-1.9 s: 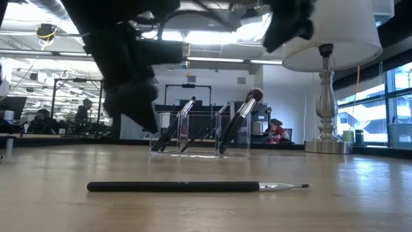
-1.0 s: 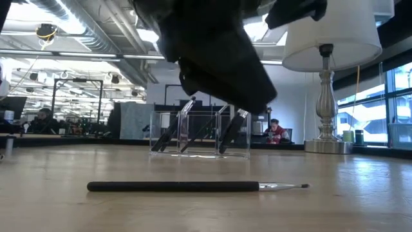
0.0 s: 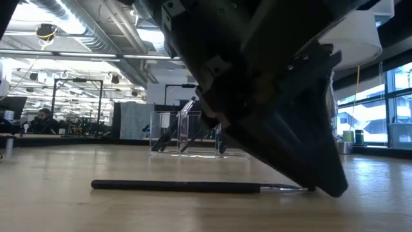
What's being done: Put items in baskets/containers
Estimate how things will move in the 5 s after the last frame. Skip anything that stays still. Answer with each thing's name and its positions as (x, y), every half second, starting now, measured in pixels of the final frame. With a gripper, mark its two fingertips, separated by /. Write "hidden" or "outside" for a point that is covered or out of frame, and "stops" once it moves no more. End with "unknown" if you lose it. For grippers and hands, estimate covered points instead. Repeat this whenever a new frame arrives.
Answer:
thin black makeup brush: (202, 187) (175, 182) (218, 61) (254, 84) (235, 99) (237, 105) (236, 121) stops
robot's left gripper: (310, 195)/(327, 200) (270, 190)/(270, 190) (258, 45)/(258, 45) (272, 68)/(273, 68) (249, 81)/(249, 81) (254, 83)/(254, 83) (264, 74)/(276, 71) (145, 88)/(155, 84) (35, 93)/(54, 89) outside outside

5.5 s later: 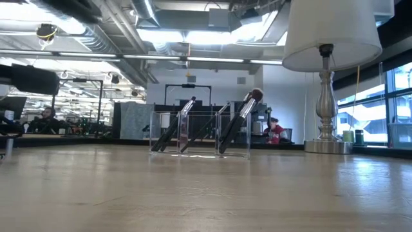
black makeup brush with silver ferrule: hidden hidden (156, 66) (199, 82) (230, 96) (232, 119) stops
robot's left gripper: outside outside (157, 46)/(157, 46) (232, 51)/(232, 51) (244, 68)/(245, 67) (248, 72)/(256, 68) (159, 60)/(167, 55) (15, 89)/(34, 94) outside/(4, 135) outside/(6, 147) outside
robot's right gripper: outside outside outside/(328, 0) (337, 2)/(336, 9) (337, 4)/(337, 10) (338, 4)/(337, 11) (340, 6)/(340, 13) outside/(337, 2) stops

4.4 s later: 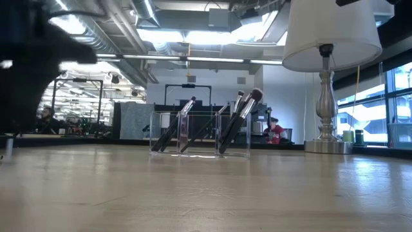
small black makeup brush: hidden hidden hidden hidden (177, 82) (148, 123) (125, 147) (115, 146) (115, 143) (131, 126) (165, 92)
robot's left gripper: (4, 130)/(22, 131) outside (13, 152)/(14, 152) (168, 54)/(169, 54) (203, 65)/(203, 65) (186, 86)/(186, 86) (160, 117)/(162, 117) (122, 144)/(128, 147) (124, 153)/(125, 153) (142, 123)/(143, 124) (183, 71)/(184, 71)
robot's right gripper: outside/(338, 3) outside/(339, 4) outside/(339, 4) outside/(336, 1) outside/(337, 5) outside/(337, 4) (324, 15)/(326, 20) (314, 46)/(318, 46) stops

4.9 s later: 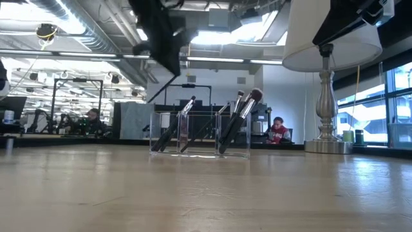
small black makeup brush: (163, 89) (172, 103) (173, 116) (172, 122) stops
robot's left gripper: (177, 77)/(178, 77) (190, 74)/(191, 74) (188, 84)/(195, 84) (169, 50)/(177, 50) (163, 70)/(165, 71) (166, 34)/(166, 34) (136, 33)/(136, 33) (122, 36)/(122, 35) (112, 40)/(112, 40) (110, 42)/(110, 42) (108, 44)/(108, 44)
robot's right gripper: (314, 45)/(317, 46) (314, 45)/(318, 47) (317, 47)/(320, 49) (309, 49)/(312, 49) (273, 7)/(272, 8) (284, 14)/(283, 15) (302, 33)/(301, 34) (327, 22)/(325, 23) (326, 39)/(324, 40) (325, 44)/(324, 45) (314, 52)/(314, 53)

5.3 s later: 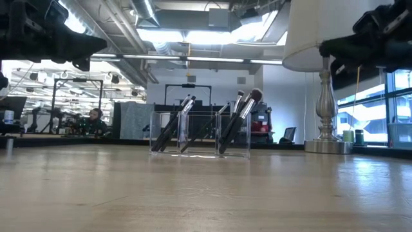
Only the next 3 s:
robot's left gripper: (107, 44)/(107, 44) (107, 53)/(107, 53) stops
robot's right gripper: (320, 50)/(320, 50) (316, 59)/(316, 59) (327, 44)/(327, 44) (323, 53)/(323, 53) (317, 68)/(317, 68) stops

